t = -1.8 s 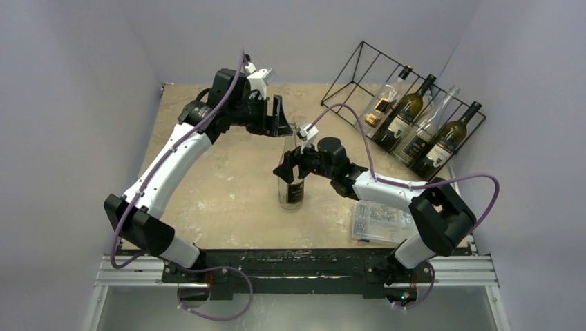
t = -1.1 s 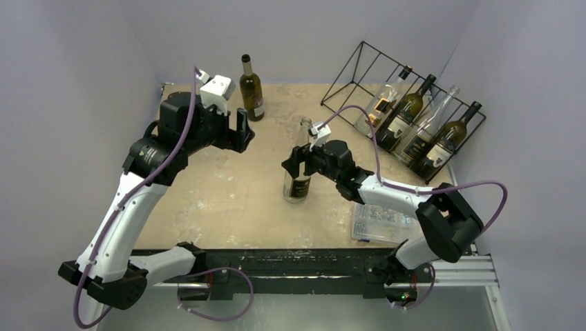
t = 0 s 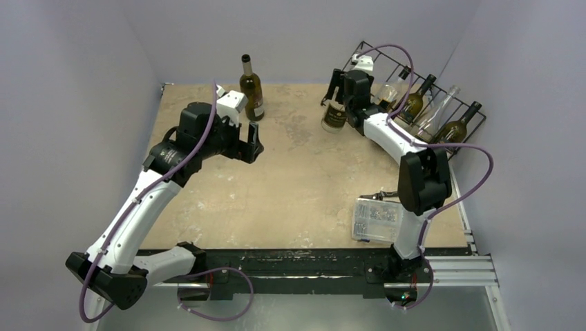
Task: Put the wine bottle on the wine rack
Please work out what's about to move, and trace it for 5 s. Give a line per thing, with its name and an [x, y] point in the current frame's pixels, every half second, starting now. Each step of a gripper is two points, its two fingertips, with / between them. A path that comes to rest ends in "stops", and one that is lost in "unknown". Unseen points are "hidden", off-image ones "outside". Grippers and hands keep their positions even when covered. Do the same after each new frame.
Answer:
clear glass bottle with dark label: [342, 97] [354, 91] [359, 89] [359, 89] [359, 90] [360, 88] [360, 88] [360, 89] [364, 89] stops
robot's left gripper: [238, 139]/[263, 148] [244, 143]/[268, 152] [240, 134]/[265, 141] [233, 131]/[259, 136] [230, 125]/[256, 132] [233, 131]/[258, 140] [237, 133]/[262, 142] stops
robot's right gripper: [332, 86]/[353, 90] [350, 77]/[370, 83] [351, 76]/[370, 81] [351, 79]/[370, 84] [351, 80]/[370, 85] [352, 77]/[370, 83] [352, 75]/[370, 81] [353, 76]/[372, 83] [361, 70]/[383, 78] [370, 56]/[394, 65] [353, 89]/[376, 94]

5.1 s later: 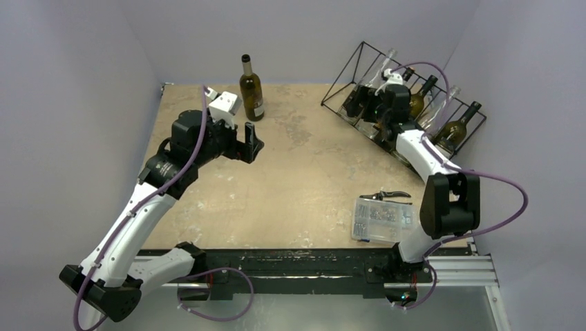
dark green wine bottle: [252, 91] [252, 91] [252, 91] [252, 91] [251, 92] [254, 96] [273, 122] [283, 148] [286, 152] stops
robot's left gripper: [239, 134]/[263, 144] [237, 135]/[263, 144] [225, 113]/[254, 113] [225, 68]/[252, 64] [237, 54]/[252, 52] [243, 64]/[250, 64] [274, 104]/[280, 107] [283, 121]/[289, 123] [268, 120]/[292, 129] [230, 122]/[259, 134] [197, 128]/[230, 138]
robot's right gripper: [345, 105]/[367, 109] [302, 138]/[322, 132] [303, 142]/[323, 134] [303, 136]/[323, 126] [304, 133]/[324, 123] [304, 134]/[323, 123] [304, 134]/[323, 123] [303, 135]/[322, 124] [303, 135]/[322, 124] [303, 137]/[323, 126] [303, 144]/[321, 134]

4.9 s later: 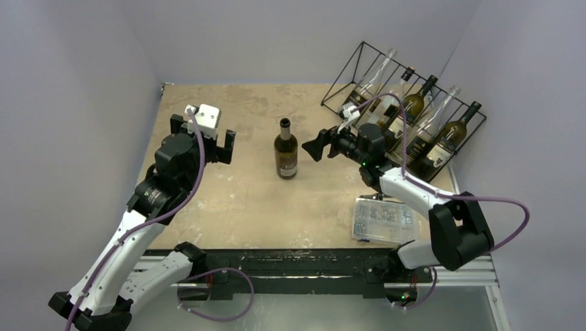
dark green wine bottle: [286, 152] [286, 152] [286, 152] [285, 152] [282, 153] [289, 138] [308, 99] [334, 75] [344, 74] [348, 77] [349, 78]
robot's left gripper: [198, 127]/[230, 137] [208, 133]/[238, 142] [211, 137]/[240, 145] [215, 138]/[243, 146] [216, 140]/[244, 147] [217, 140]/[245, 148] [216, 140]/[244, 147] [217, 140]/[245, 147] stops
robot's right gripper: [303, 144]/[320, 134] [296, 144]/[310, 133] [276, 130]/[291, 120] [274, 133]/[286, 126] [278, 130]/[284, 127] [289, 110]/[296, 108] [314, 67]/[321, 66] [340, 45]/[347, 45] [353, 44]/[359, 45] [359, 49]/[364, 51] [359, 47]/[369, 50]

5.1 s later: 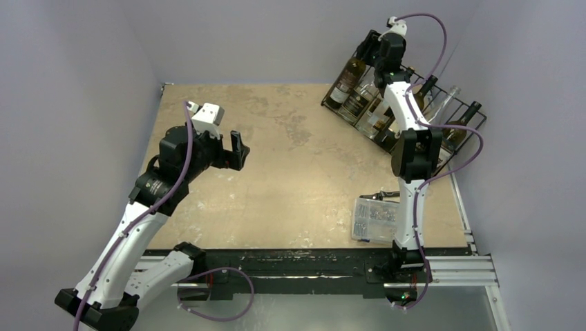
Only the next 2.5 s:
robot's left gripper: [221, 142]/[248, 149] [222, 142]/[249, 149] [223, 142]/[250, 150] [225, 141]/[251, 149] [214, 140]/[240, 153] [162, 152]/[193, 173]
robot's right gripper: [359, 46]/[371, 50] [360, 44]/[377, 50] [351, 57]/[371, 65] [335, 94]/[359, 96] [381, 116]/[409, 112] [439, 139]/[473, 133]

